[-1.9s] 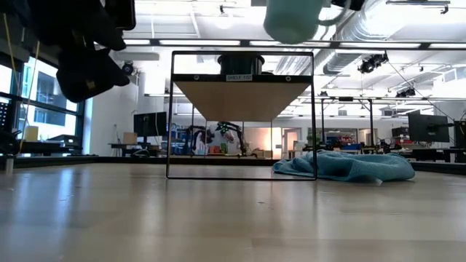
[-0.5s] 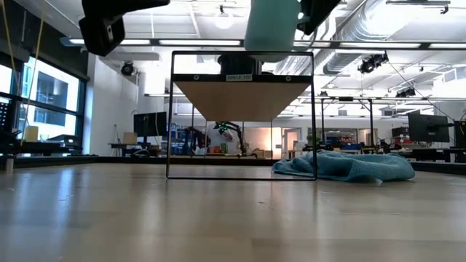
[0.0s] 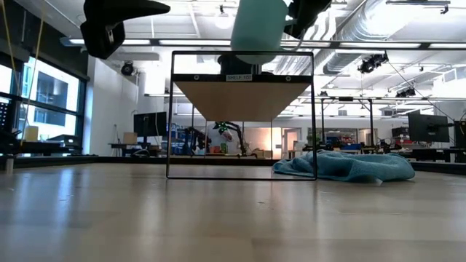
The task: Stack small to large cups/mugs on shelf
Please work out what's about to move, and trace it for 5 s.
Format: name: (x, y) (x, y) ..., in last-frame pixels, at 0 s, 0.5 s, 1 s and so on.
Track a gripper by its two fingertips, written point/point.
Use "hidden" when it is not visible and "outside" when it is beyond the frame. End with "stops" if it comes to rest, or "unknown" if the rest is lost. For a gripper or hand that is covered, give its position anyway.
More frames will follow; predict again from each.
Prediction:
large mint green mug: (263, 29) (258, 37) (255, 41) (254, 45) (252, 44) (251, 44) (250, 44) (249, 46) (248, 49) (248, 46) (259, 51)
left gripper: (170, 9)/(164, 0) (170, 10)/(164, 0) (170, 12)/(164, 0) (170, 13)/(163, 0) (170, 14)/(163, 0) (169, 14)/(163, 0) (168, 14)/(162, 0) (166, 14)/(160, 0) stops
right gripper: (289, 16)/(284, 30) (285, 24)/(279, 36) (281, 30)/(276, 40) (282, 38)/(276, 46) (281, 40)/(273, 45) (281, 44)/(272, 45) (280, 47)/(271, 44) (281, 52)/(271, 46) (282, 58)/(272, 49) (280, 52)/(271, 42) (293, 58)/(283, 47)

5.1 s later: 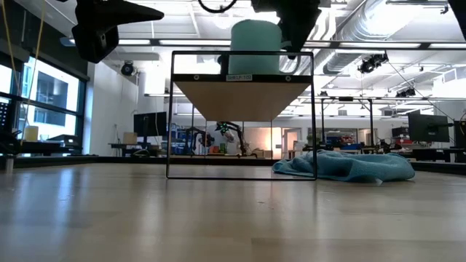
large mint green mug: (258, 50) (250, 41) (246, 46) (247, 47) (247, 48) stops
left gripper: (164, 15)/(157, 0) (163, 18)/(156, 0) (163, 20)/(156, 0) (163, 22)/(155, 0) stops
right gripper: (292, 58)/(282, 47) (282, 49)/(275, 39) (279, 52)/(272, 44) (278, 55)/(271, 46) (278, 56)/(271, 47) (278, 56)/(271, 47) (278, 55)/(271, 47) (278, 56)/(271, 47) (280, 52)/(271, 47) stops

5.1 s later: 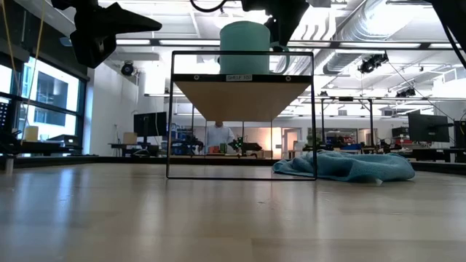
left gripper: (162, 26)/(154, 0) (162, 26)/(154, 0) (162, 26)/(154, 0) (164, 20)/(156, 0) (166, 14)/(158, 0) (167, 13)/(159, 0) (168, 13)/(160, 0) (166, 12)/(159, 0) (154, 3)/(147, 0) (136, 0)/(128, 0) (131, 0)/(122, 0)

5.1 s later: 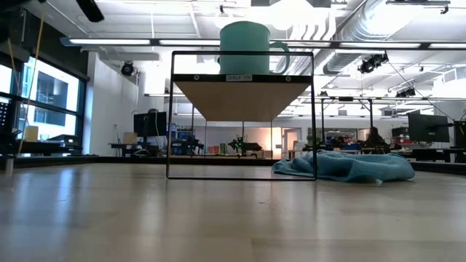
left gripper: (130, 0)/(121, 0) (135, 15)/(128, 1) (124, 22)/(116, 1) (119, 22)/(110, 2) (122, 47)/(112, 28) (120, 62)/(110, 44) (116, 65)/(105, 47) (100, 53)/(91, 35) (100, 55)/(98, 40) (105, 59)/(104, 46) (119, 60)/(104, 50)

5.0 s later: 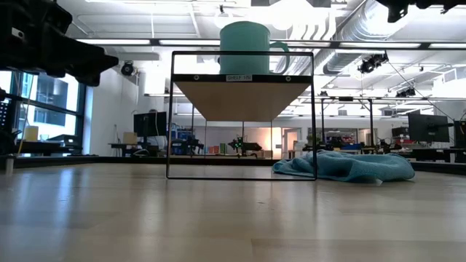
right gripper: (369, 0)/(379, 0) (368, 0)/(379, 0) (372, 0)/(384, 0) (372, 3)/(384, 2) (360, 20)/(376, 9) (347, 67)/(355, 57) (351, 65)/(362, 55) (356, 78)/(368, 67) stops

